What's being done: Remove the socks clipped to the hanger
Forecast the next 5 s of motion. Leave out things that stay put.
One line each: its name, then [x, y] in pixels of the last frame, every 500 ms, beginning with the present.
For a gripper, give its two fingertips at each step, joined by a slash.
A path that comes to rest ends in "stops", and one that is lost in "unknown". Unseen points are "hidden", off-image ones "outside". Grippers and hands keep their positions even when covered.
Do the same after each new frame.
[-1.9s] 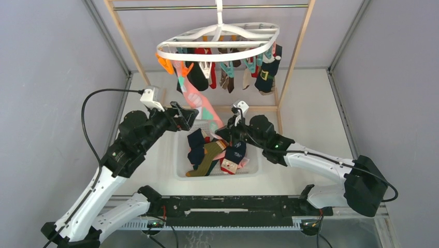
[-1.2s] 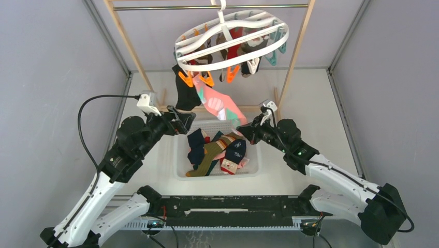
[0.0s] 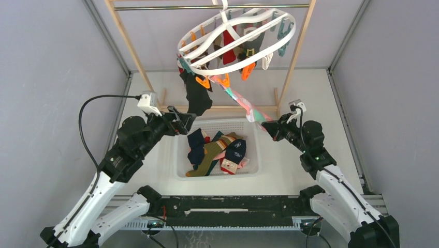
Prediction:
pink patterned sock: [242, 103] [246, 105] [250, 103] [246, 101] [232, 114] [217, 124] [213, 124] [210, 124] [207, 123] [201, 117] [195, 111]
black sock: [198, 93] [202, 97] [205, 97] [205, 96] [199, 94] [193, 93] [191, 93] [190, 93] [188, 92] stops
robot's left gripper: [177, 114]/[195, 114] [179, 114]/[196, 115] [178, 115]/[196, 116] [186, 109]/[204, 111] [195, 112]/[212, 116] [195, 120]/[211, 124] [197, 118]/[213, 122] [203, 116]/[212, 119] [204, 118]/[205, 118] [196, 115]/[197, 115] [194, 114]/[195, 114]
robot's right gripper: [264, 123]/[264, 123] [262, 129]/[262, 129] [270, 124]/[270, 124] [261, 129]/[261, 129] [241, 143]/[241, 143] [226, 148]/[226, 148] [218, 152]/[218, 152] [214, 158]/[214, 158] [214, 158]/[214, 158] [219, 150]/[221, 147] [218, 136]/[222, 132]

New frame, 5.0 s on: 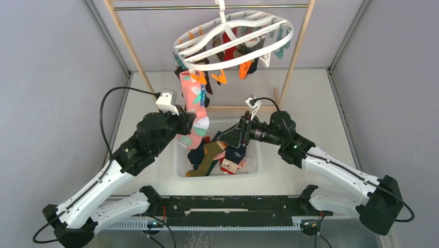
pink patterned sock: [195, 111] [193, 112] [194, 112] [194, 110] [194, 108] [196, 107] [202, 109] [211, 111] [223, 107] [232, 107] [237, 106]
black sock: [188, 89] [184, 86] [186, 87] [186, 88] [189, 89] [192, 92] [193, 93] [197, 95] [201, 95] [207, 97] [207, 98]
robot's left gripper: [194, 114]/[195, 114] [194, 113]/[195, 113] [194, 113]/[195, 113] [194, 112]/[196, 113] [198, 114]/[200, 114] [202, 115]/[204, 116] [199, 115]/[208, 116] [194, 114]/[205, 115] [194, 114]/[204, 116] [194, 114]/[205, 116] [197, 109]/[207, 111]
robot's right gripper: [218, 137]/[222, 133] [207, 130]/[212, 126] [199, 136]/[208, 130] [195, 134]/[206, 126] [193, 129]/[204, 122] [199, 121]/[202, 120] [208, 119]/[208, 119] [219, 119]/[219, 119] [231, 116]/[231, 116] [241, 114]/[241, 114] [248, 111]/[248, 111]

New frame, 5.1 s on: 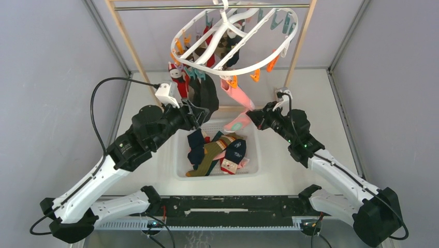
pink patterned sock: [237, 105] [233, 107] [225, 113] [216, 112] [212, 111] stops
black sock: [206, 98] [206, 97] [204, 97] [197, 95] [194, 95] [196, 96] stops
robot's left gripper: [197, 108]/[208, 110] [202, 102]/[213, 103] [197, 99]/[208, 100] [194, 96]/[205, 97] [193, 88]/[206, 89] [196, 84]/[209, 86] [199, 81]/[214, 83] [201, 79]/[216, 80] [198, 73]/[211, 73] [199, 73]/[213, 72] [202, 75]/[213, 74]
robot's right gripper: [248, 111]/[248, 111] [241, 118]/[241, 118] [231, 126]/[231, 126] [222, 125]/[222, 125] [220, 125]/[220, 125] [219, 125]/[219, 125] stops

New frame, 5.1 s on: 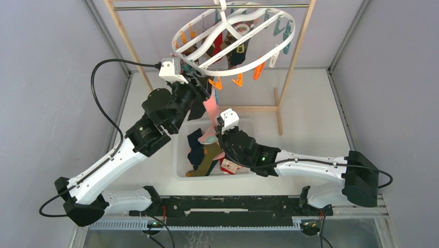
pink patterned sock: [211, 112] [210, 112] [209, 112] [207, 117] [195, 152] [209, 159] [223, 144] [226, 151] [223, 154] stops
black sock: [198, 96] [197, 95] [196, 95] [195, 95] [195, 94] [195, 93] [194, 91] [192, 91] [192, 92] [188, 89] [187, 88]
robot's left gripper: [203, 75]/[212, 74] [204, 76]/[212, 75] [206, 75]/[210, 75] [203, 74]/[207, 74] [200, 74]/[206, 74] [196, 83]/[208, 82] [187, 91]/[207, 91] [184, 105]/[204, 106] [183, 124]/[202, 125] [174, 137]/[192, 136] [175, 138]/[193, 138]
robot's right gripper: [216, 127]/[216, 127] [216, 128]/[216, 128] [216, 129]/[216, 129] [215, 135]/[215, 135] [218, 147]/[218, 147] [224, 141]/[224, 141] [238, 128]/[238, 128] [241, 137]/[241, 137] [238, 142]/[238, 142] [235, 145]/[237, 144] [235, 145]/[241, 142]

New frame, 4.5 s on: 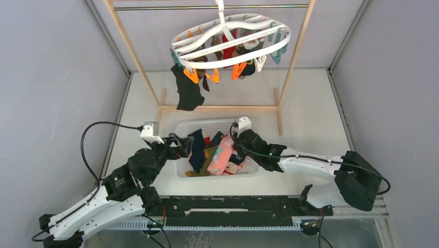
pink patterned sock: [222, 155] [222, 154] [222, 154] [211, 163] [204, 165] [207, 163] stops
black sock: [188, 89] [187, 88] [187, 87] [185, 88] [186, 87] [185, 86] [184, 85] stops
robot's left gripper: [174, 137]/[192, 137] [175, 138]/[193, 138] [175, 138]/[193, 137] [176, 139]/[195, 138] [174, 139]/[192, 138] [178, 125]/[198, 124] [192, 103]/[210, 100] [176, 94]/[193, 87] [168, 92]/[185, 84] [180, 92]/[198, 88] [186, 88]/[199, 84]
robot's right gripper: [235, 145]/[237, 144] [235, 145]/[241, 142] [231, 150]/[235, 147] [212, 166]/[215, 164] [208, 168]/[213, 164] [225, 158]/[231, 153] [239, 162]/[246, 158] [241, 164]/[248, 160] stops

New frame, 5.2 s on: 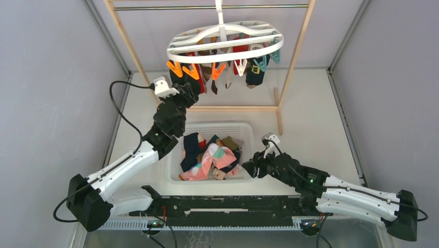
black sock: [182, 81] [177, 82] [173, 84] [170, 85] [170, 87] [175, 84] [183, 86] [182, 86] [184, 87] stops
robot's left gripper: [184, 84]/[188, 83] [166, 81]/[167, 81] [165, 84]/[166, 83] [166, 84]/[166, 84] [167, 85]/[167, 85] [164, 89]/[169, 86] [151, 102]/[169, 95] [150, 121]/[168, 114] [140, 135]/[158, 126] [132, 137]/[150, 127] [134, 135]/[152, 127]
robot's right gripper: [243, 164]/[249, 160] [242, 165]/[248, 161] [241, 165]/[248, 161] [241, 166]/[247, 162] [241, 166]/[247, 163] [243, 166]/[249, 162] [246, 165]/[260, 157] [261, 148]/[278, 144] [271, 137]/[290, 137] [295, 126]/[314, 132] [302, 127]/[319, 134]

